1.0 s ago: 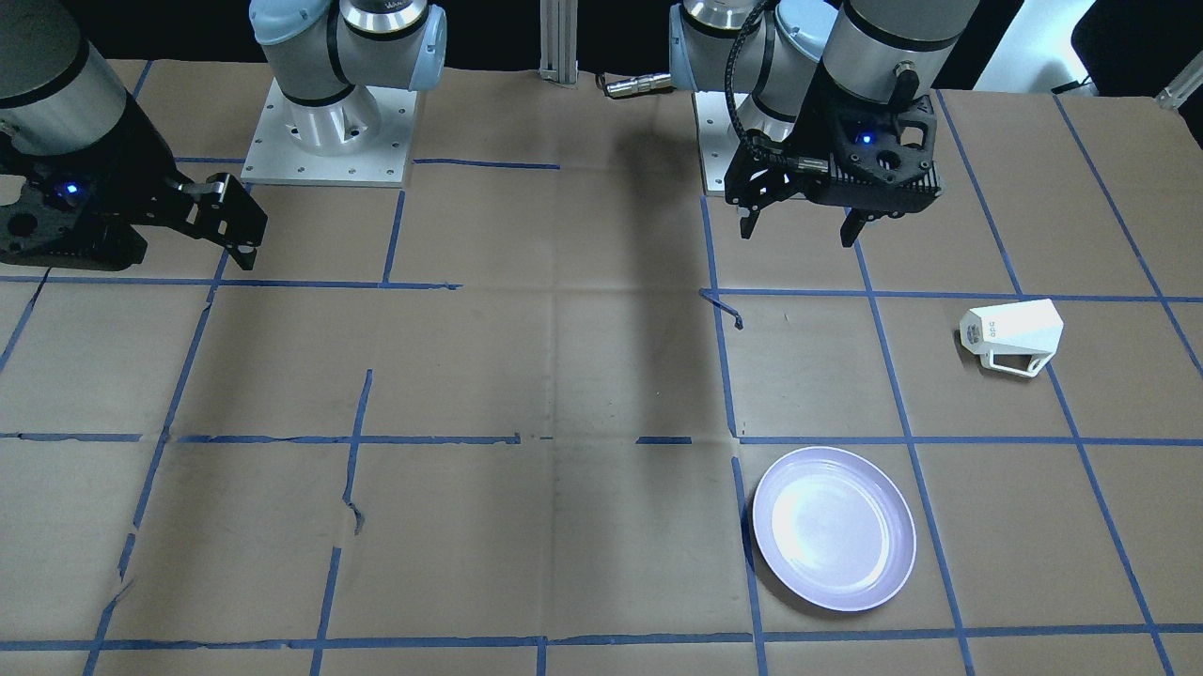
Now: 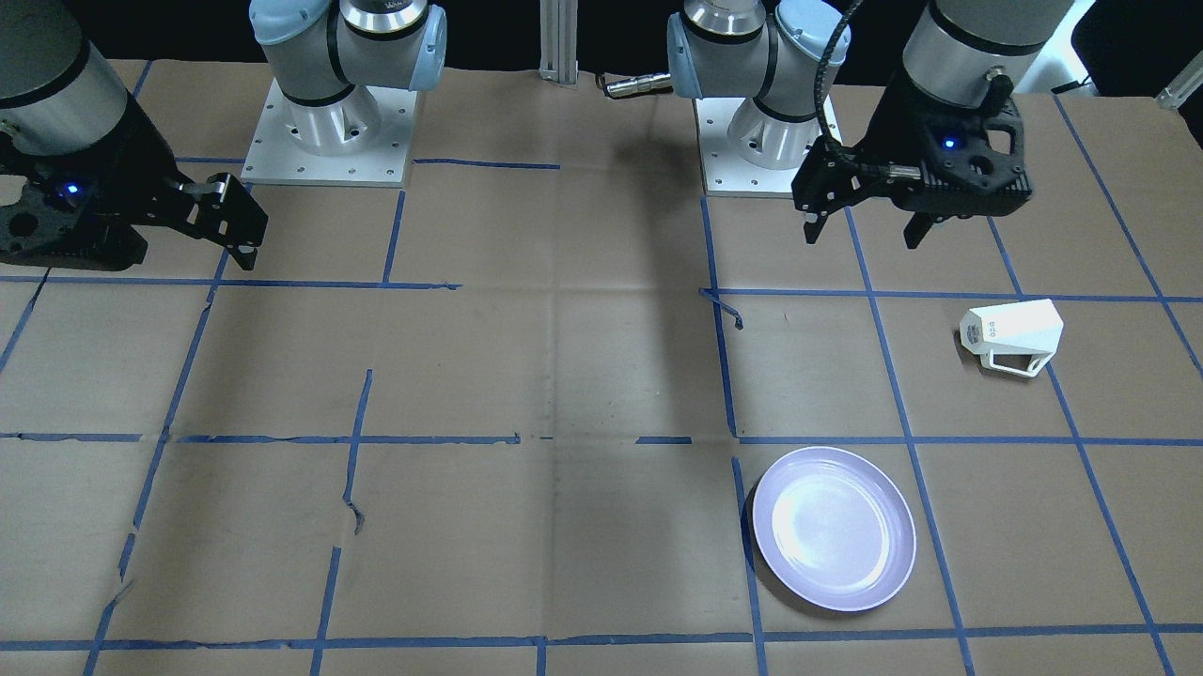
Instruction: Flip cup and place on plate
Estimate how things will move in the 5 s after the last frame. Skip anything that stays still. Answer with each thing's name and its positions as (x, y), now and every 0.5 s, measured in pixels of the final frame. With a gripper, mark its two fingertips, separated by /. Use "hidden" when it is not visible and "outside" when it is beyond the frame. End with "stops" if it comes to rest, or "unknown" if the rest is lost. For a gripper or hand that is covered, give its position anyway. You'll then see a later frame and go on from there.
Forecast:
white faceted cup with handle: (1011, 334) (1011, 334) (1011, 334) (1011, 334) (1011, 334) (1011, 334) (1011, 334) (1011, 334) (1011, 334) (1013, 334) (1055, 309)
robot's left gripper: (907, 242)/(816, 238) (1060, 234)/(972, 234) (1195, 197)/(1117, 192) outside/(1175, 173) (1194, 253)/(1148, 232) (1108, 307)/(1094, 280) (1049, 333)/(1055, 305) (1021, 333)/(1036, 304) (1037, 335)/(1049, 309) (1031, 327)/(1032, 323) (1066, 310)/(1068, 307)

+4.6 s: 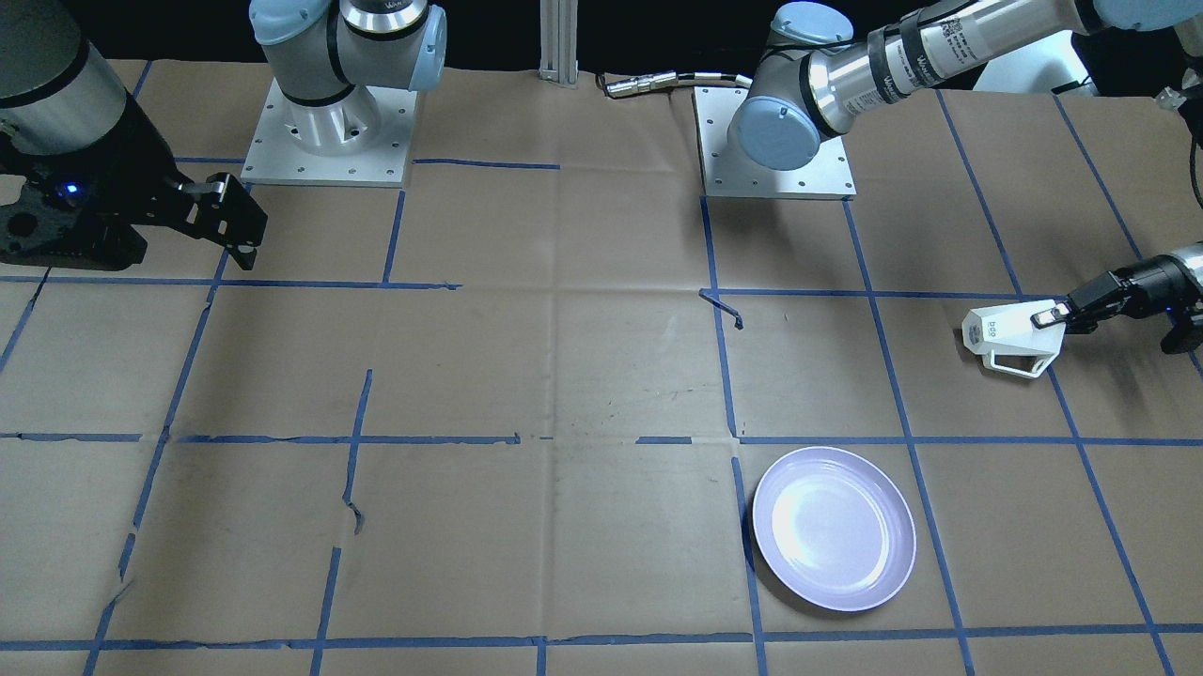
white faceted cup with handle: (1013, 334) (1062, 305) (1099, 292) (1077, 334) (983, 430) (925, 475) (880, 509) (868, 515) (855, 521) stops
robot's left gripper: (1032, 326)/(1034, 323) (1075, 304)/(1077, 300) (1117, 267)/(1118, 264) (1097, 324)/(1094, 322) (970, 414)/(963, 414) (864, 460)/(856, 459) (833, 522)/(826, 521) (826, 522)/(819, 521) (841, 516)/(819, 514) (900, 436)/(814, 432) (842, 322)/(755, 322)

